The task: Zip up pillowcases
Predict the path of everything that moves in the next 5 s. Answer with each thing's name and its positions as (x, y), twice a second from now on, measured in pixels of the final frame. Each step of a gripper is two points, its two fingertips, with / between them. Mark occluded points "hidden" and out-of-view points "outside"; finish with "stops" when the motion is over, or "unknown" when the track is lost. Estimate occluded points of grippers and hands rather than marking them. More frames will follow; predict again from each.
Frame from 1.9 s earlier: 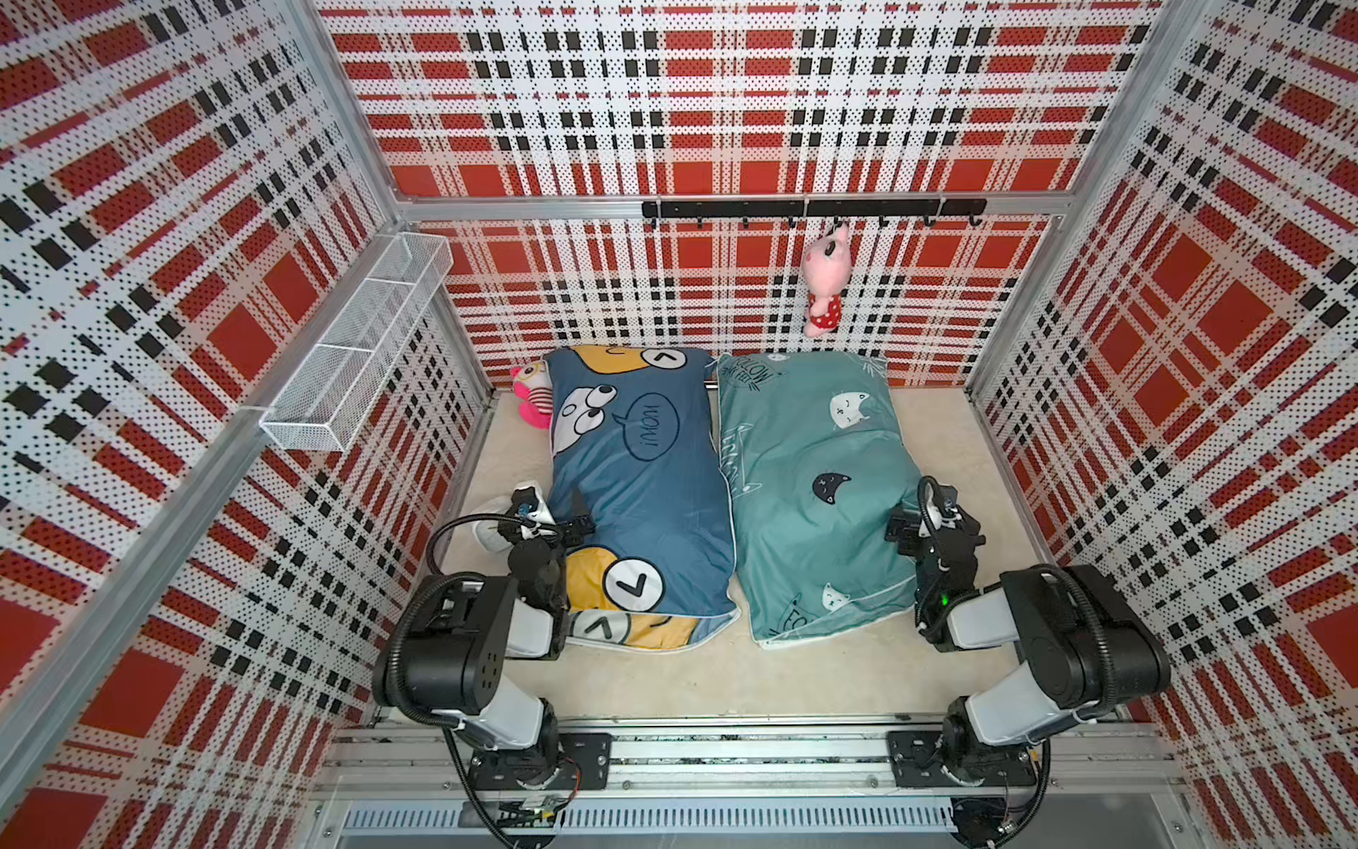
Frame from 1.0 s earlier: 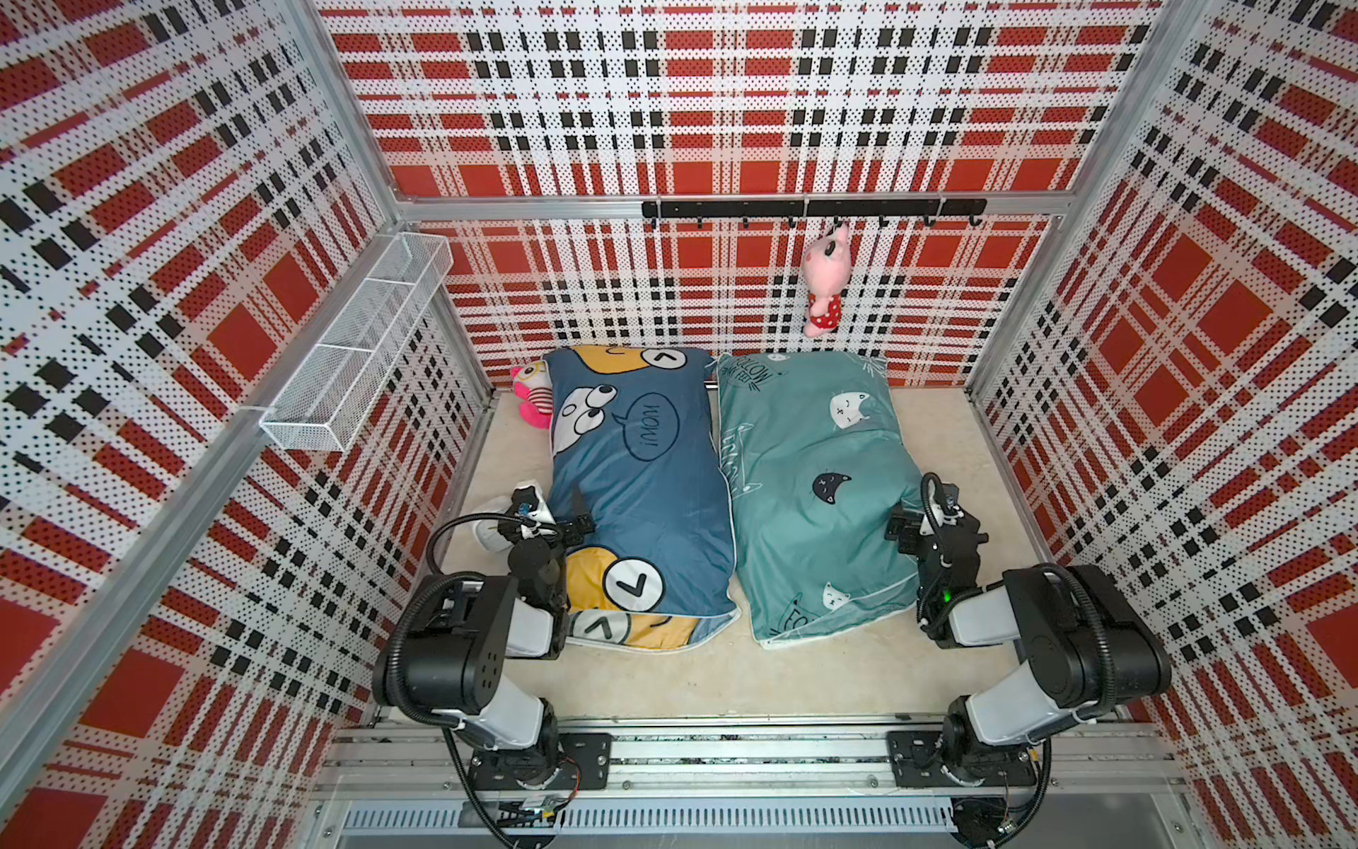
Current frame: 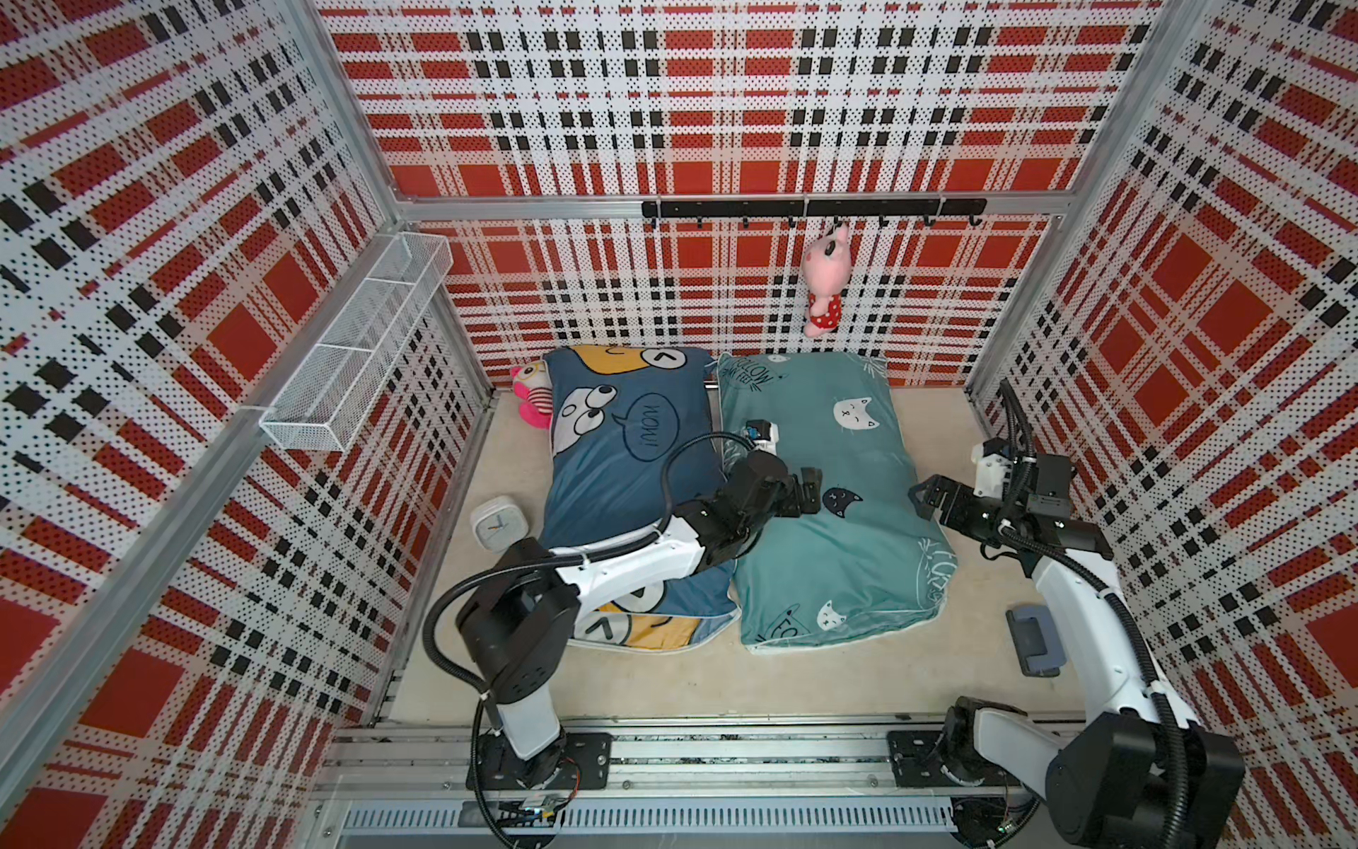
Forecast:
robot's left gripper: (768, 474)/(820, 473) (792, 493)/(813, 489) (785, 448)/(786, 447) (749, 454)/(786, 443) (793, 492)/(814, 489) (785, 440)/(787, 439) (769, 428)/(770, 427) stops
robot's right gripper: (909, 492)/(955, 511) (907, 512)/(951, 535) (895, 533)/(935, 557) (903, 536)/(947, 560) (904, 540)/(948, 565) (905, 528)/(949, 552) (877, 541)/(920, 558) (879, 525)/(923, 538) (849, 554)/(886, 567) (866, 551)/(887, 561) (861, 584)/(882, 596)

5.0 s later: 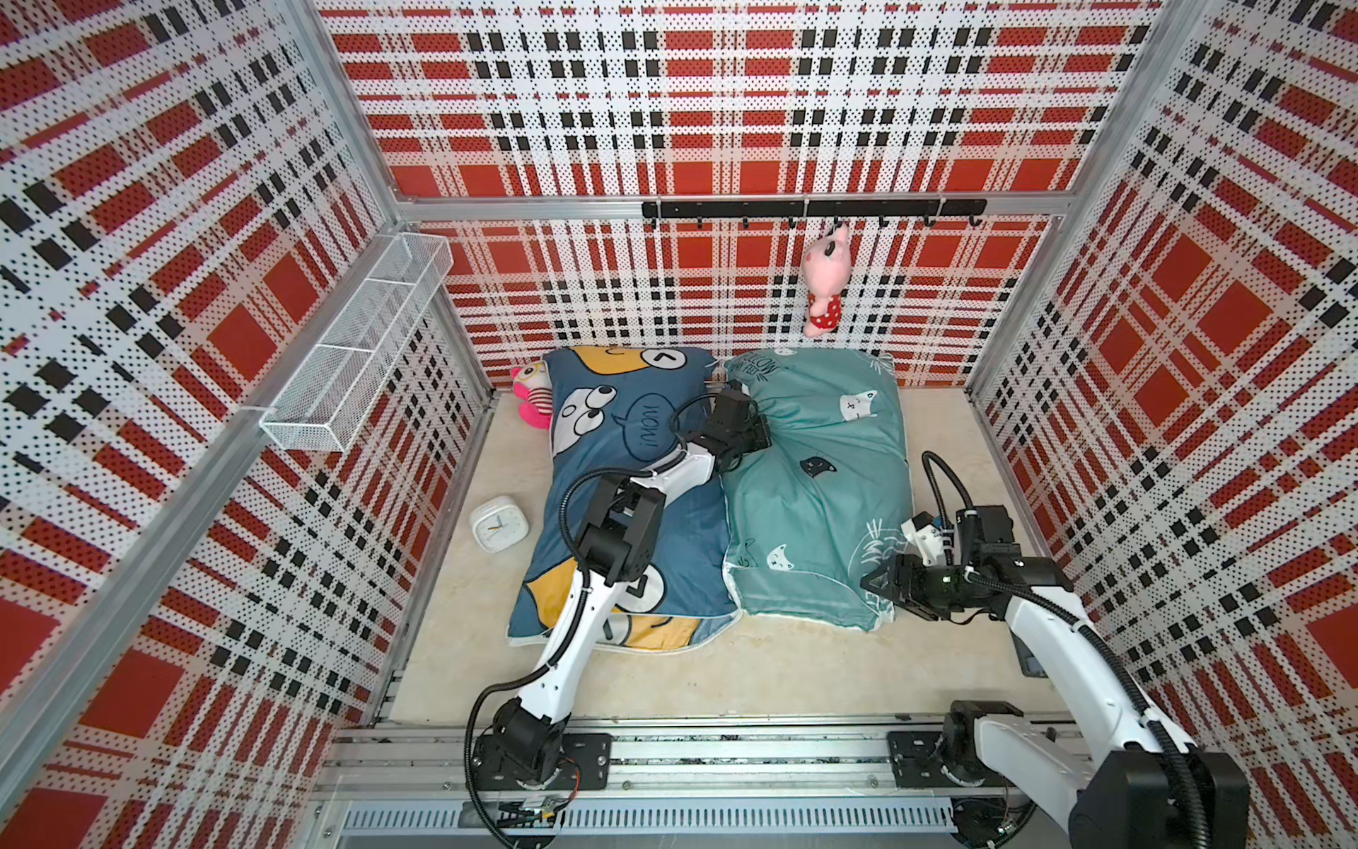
robot's left gripper: (764, 429)/(766, 428) (764, 429)/(766, 428) (764, 429)/(766, 428) (764, 429)/(765, 428) (724, 429)/(759, 417) (728, 370)/(775, 362) (818, 556)/(838, 558) (859, 593)/(865, 590) (858, 595)/(867, 590) (864, 591)/(874, 586) (868, 589)/(876, 584)
robot's right gripper: (861, 584)/(882, 596) (870, 595)/(889, 607) (872, 609)/(887, 618) (878, 617)/(884, 621) (885, 605)/(887, 607) (881, 596)/(884, 598) (883, 584)/(885, 585) stops

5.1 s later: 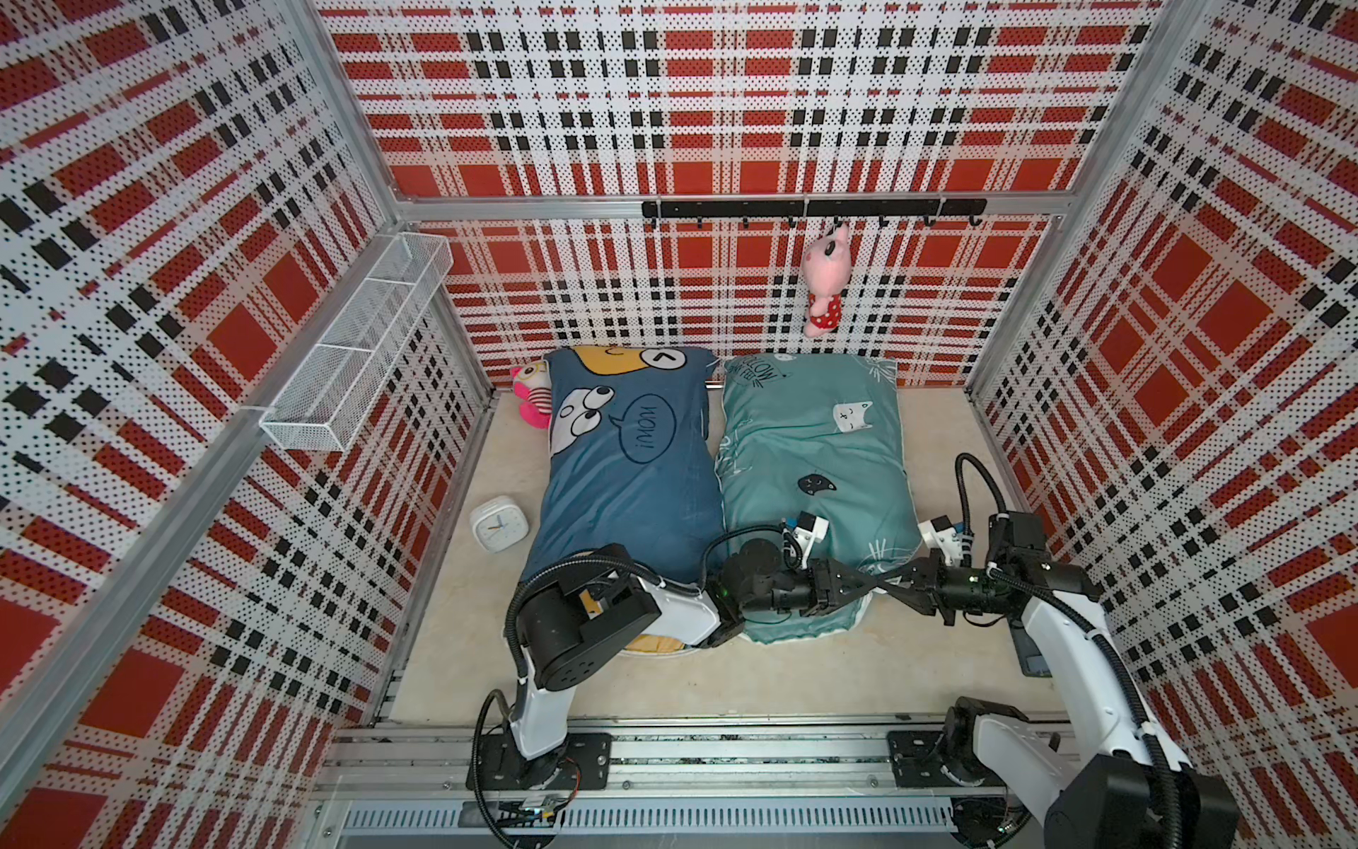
robot's left gripper: (868, 591)/(876, 585) (870, 589)/(880, 583) (870, 587)/(876, 584) (868, 590)/(873, 586) (867, 590)/(873, 586) (869, 588)/(871, 586) (870, 588)/(871, 587) (869, 585)/(870, 585) (860, 585)/(861, 585) (852, 584)/(853, 584) (846, 583)/(847, 583)
robot's right gripper: (876, 581)/(877, 583) (875, 582)/(876, 584) (876, 583)/(877, 585) (877, 584)/(878, 586) (877, 586)/(878, 588) (878, 587)/(879, 589) (879, 585)/(880, 587) (895, 572)/(896, 574) (909, 572)/(911, 574) (927, 548)/(930, 550) (940, 535)/(943, 537)

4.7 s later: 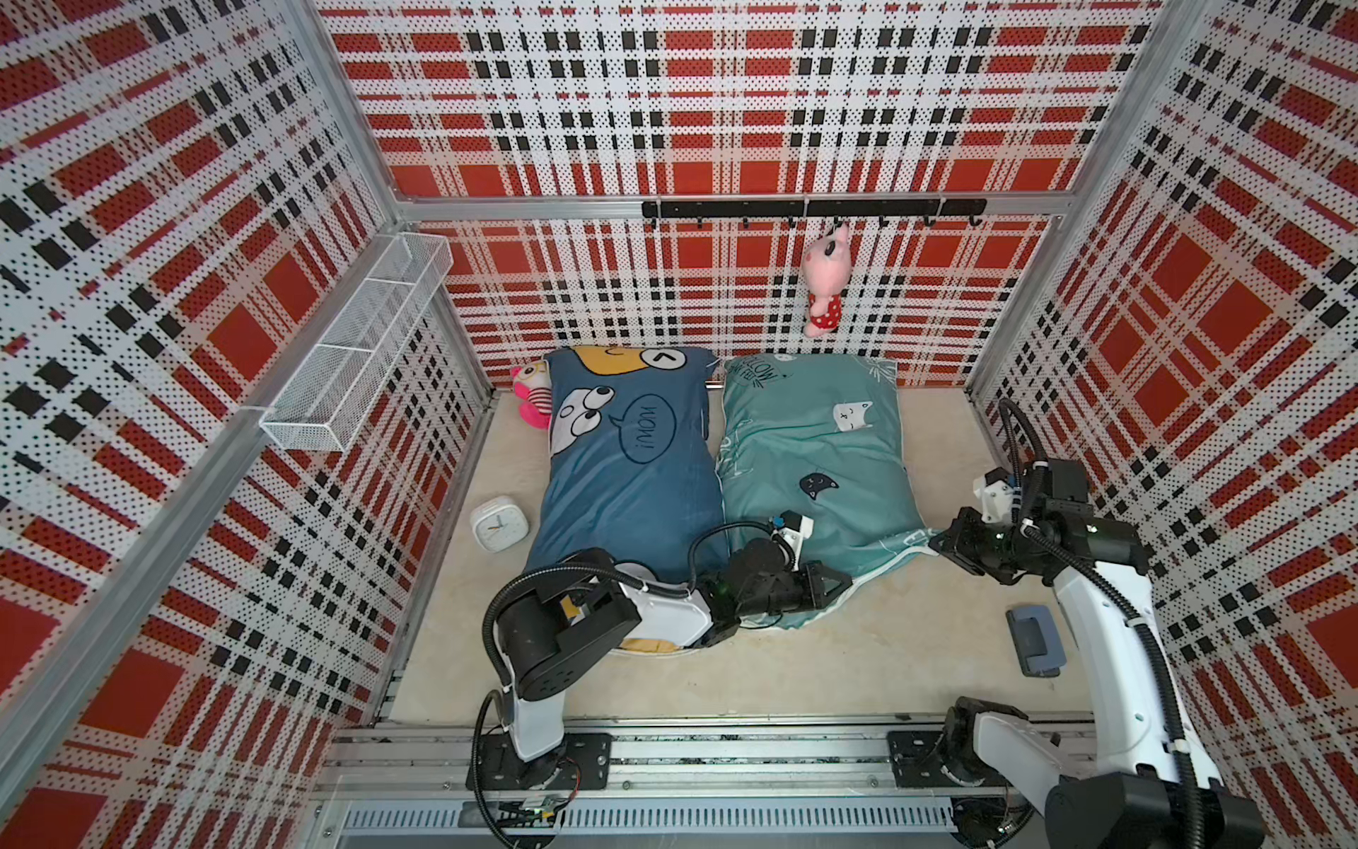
robot's left gripper: (850, 584)/(851, 583) (843, 581)/(844, 581) (831, 586)/(833, 585) (820, 598)/(822, 598) (857, 553)/(871, 552) (834, 589)/(850, 588) (854, 603)/(869, 599) stops
robot's right gripper: (933, 543)/(935, 545) (946, 528)/(949, 530) (962, 510)/(965, 511) (957, 508)/(972, 516) (901, 580)/(930, 601) (873, 585)/(890, 601) (880, 594)/(882, 595) stops

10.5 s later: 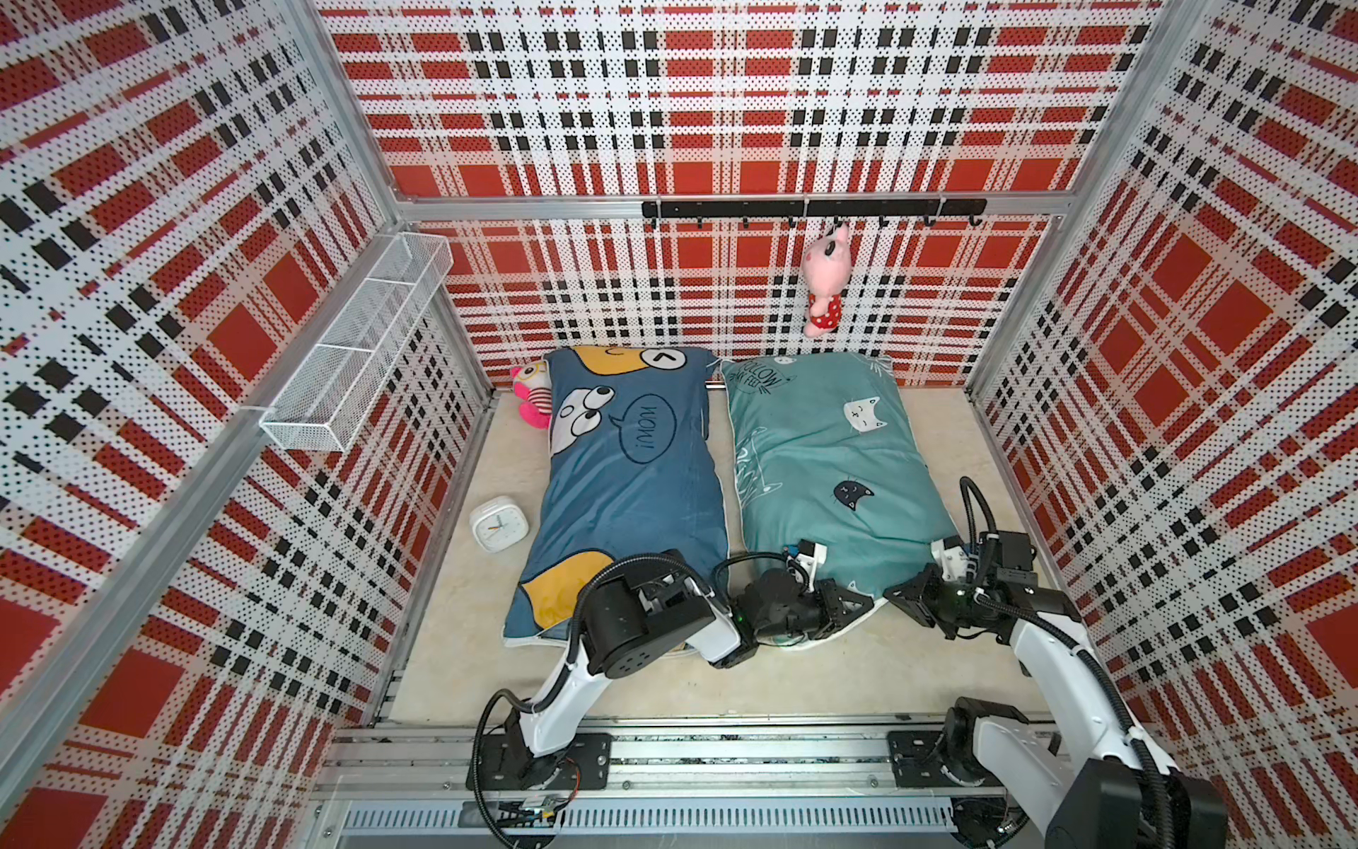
teal cat-print pillow: (836, 495) (836, 495) (836, 493) (836, 490) (837, 490) (838, 490) (839, 490) (850, 489) (895, 487) (915, 490) (917, 490)
blue cartoon-print pillow: (628, 499) (628, 499) (628, 499) (628, 499) (628, 499) (628, 499) (636, 497) (665, 494) (722, 491) (743, 496) (745, 497)
robot's left gripper: (871, 605)/(872, 605) (858, 603)/(859, 602) (839, 614)/(840, 614) (821, 619)/(822, 619) (813, 611)/(823, 610) (732, 535)/(768, 527) (551, 526)/(592, 493) (616, 551)/(658, 527) (721, 544)/(763, 528) (668, 560)/(713, 546) (669, 642)/(691, 630)
robot's right gripper: (887, 594)/(888, 595) (893, 582)/(894, 584) (908, 559)/(909, 561) (917, 557)/(918, 558) (923, 549)/(931, 557) (899, 536)/(929, 554) (799, 535)/(832, 543) (773, 524)/(805, 533) (824, 520)/(858, 534) stops

